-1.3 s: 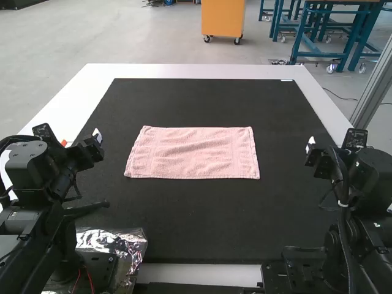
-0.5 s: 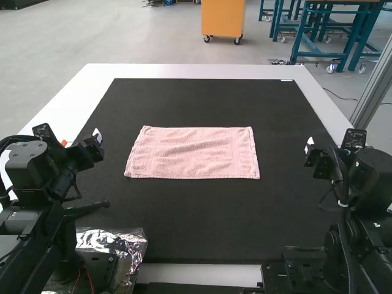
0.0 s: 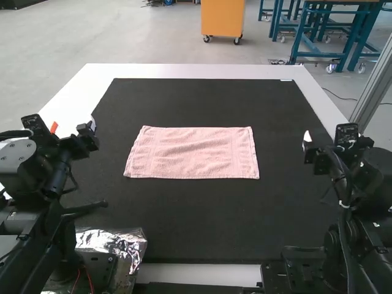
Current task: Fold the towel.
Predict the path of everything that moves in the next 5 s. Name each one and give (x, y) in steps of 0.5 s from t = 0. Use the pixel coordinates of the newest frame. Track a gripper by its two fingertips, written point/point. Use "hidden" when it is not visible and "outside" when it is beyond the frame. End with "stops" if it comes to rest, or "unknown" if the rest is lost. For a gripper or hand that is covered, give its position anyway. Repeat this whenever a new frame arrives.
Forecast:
robot's left gripper: (61, 127)/(92, 117) (41, 111)/(81, 107) (39, 65)/(82, 69) (99, 105)/(129, 109) (115, 132)/(140, 130) (122, 133)/(145, 131) (122, 132)/(145, 132) (122, 137)/(145, 137) (137, 135)/(137, 135) (139, 131)/(139, 131) (138, 125)/(138, 125)
robot's right gripper: (310, 133)/(349, 127) (307, 126)/(346, 110) (313, 75)/(355, 63) (277, 119)/(302, 116) (258, 126)/(280, 124) (248, 131)/(268, 129) (243, 134)/(262, 132) (242, 135)/(261, 132) (249, 135)/(249, 135) (249, 131)/(249, 131) (253, 120)/(253, 120)

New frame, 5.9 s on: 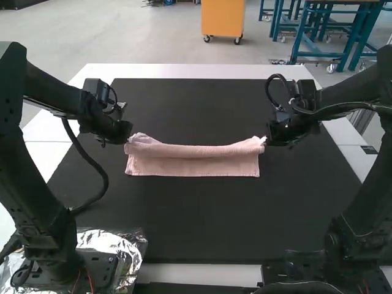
pink towel: (194, 158) (194, 161) (194, 164) (194, 164) (193, 164) (191, 162) (189, 160) (181, 159) (170, 159) (167, 160) (166, 160)
robot's left gripper: (131, 140)/(131, 140) (129, 160)/(129, 160) (114, 148)/(139, 149) (113, 138)/(139, 137) (113, 133)/(138, 132) (112, 128)/(138, 127) (112, 124)/(138, 123) (91, 120)/(118, 117) (82, 121)/(110, 117) stops
robot's right gripper: (262, 139)/(262, 139) (263, 160)/(263, 160) (251, 154)/(272, 154) (242, 157)/(262, 155) (246, 163)/(252, 163) (251, 157)/(251, 157) (241, 140)/(241, 140) (193, 145)/(193, 145) (164, 151)/(164, 151) (150, 152)/(150, 152) (124, 139)/(143, 132)

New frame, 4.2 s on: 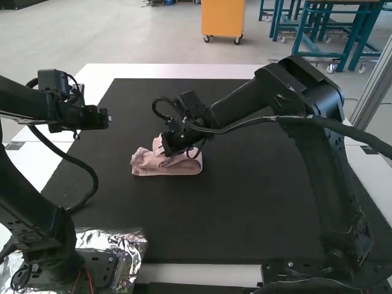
robot's left gripper: (82, 122)/(110, 118) (82, 121)/(110, 118) (82, 120)/(110, 116) (82, 119)/(110, 116) (82, 120)/(110, 116) (81, 119)/(109, 115) (83, 92)/(112, 89) (53, 24)/(92, 22) outside outside/(36, 17) (58, 108)/(98, 111)
robot's right gripper: (157, 151)/(157, 151) (137, 157)/(151, 152) (132, 114)/(136, 112) (150, 140)/(150, 140) (154, 148)/(154, 148) (155, 154)/(155, 154) (170, 72)/(183, 73) outside outside (386, 14)/outside (308, 114)/(350, 106)

